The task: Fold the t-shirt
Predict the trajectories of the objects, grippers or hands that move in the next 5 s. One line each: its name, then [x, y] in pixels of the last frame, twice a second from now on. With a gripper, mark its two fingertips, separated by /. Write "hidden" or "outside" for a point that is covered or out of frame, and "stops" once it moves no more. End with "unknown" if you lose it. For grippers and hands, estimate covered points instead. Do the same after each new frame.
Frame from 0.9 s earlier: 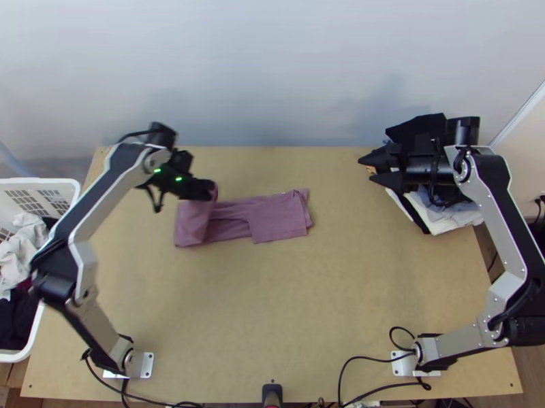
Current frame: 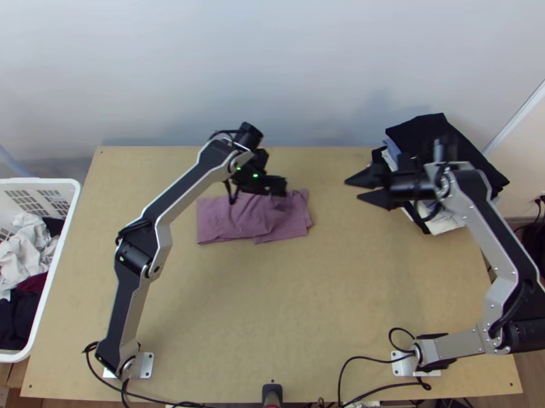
mauve t-shirt: [254, 217] [254, 217] [254, 217] [254, 217] [243, 218] [269, 196] [337, 140] [404, 91] [436, 84] [445, 104] [455, 129]
robot's left gripper: [281, 195]/[281, 195] [267, 160]/[267, 160] [223, 145]/[223, 145] [208, 143]/[208, 143] [199, 141]/[199, 141] [184, 144]/[184, 144] [170, 149]/[170, 149] [154, 154]/[154, 154] [149, 163]/[149, 163] stops
robot's right gripper: [348, 189]/[348, 189] [314, 214]/[314, 214] [303, 203]/[303, 203] [295, 207]/[295, 207] [267, 216]/[267, 216] [276, 197]/[276, 197] [345, 115]/[345, 115] [424, 53]/[424, 53] [459, 53]/[459, 53] [471, 73]/[471, 73] [484, 110]/[484, 110]

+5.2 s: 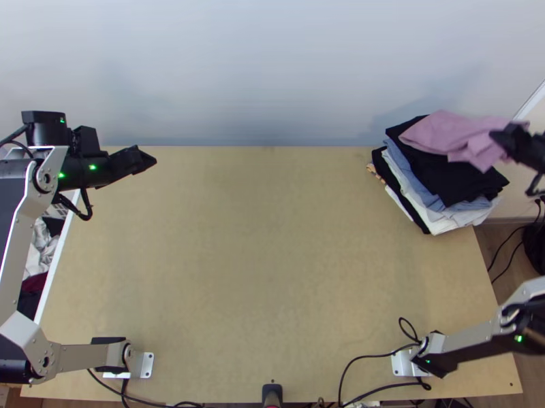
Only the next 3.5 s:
mauve t-shirt: [460, 139] [456, 163] stops
robot's left gripper: [146, 164]/[146, 164] [149, 170]/[149, 170] [136, 157]/[136, 157] [16, 122]/[16, 122] [1, 204]/[1, 204] [75, 239]/[75, 239] [91, 248]/[91, 248] [91, 248]/[91, 248]
robot's right gripper: [491, 132]/[491, 132] [492, 180]/[492, 180] [520, 147]/[520, 147] outside [499, 169]/[499, 169] [438, 232]/[438, 232] [410, 244]/[410, 244] [410, 244]/[410, 244]

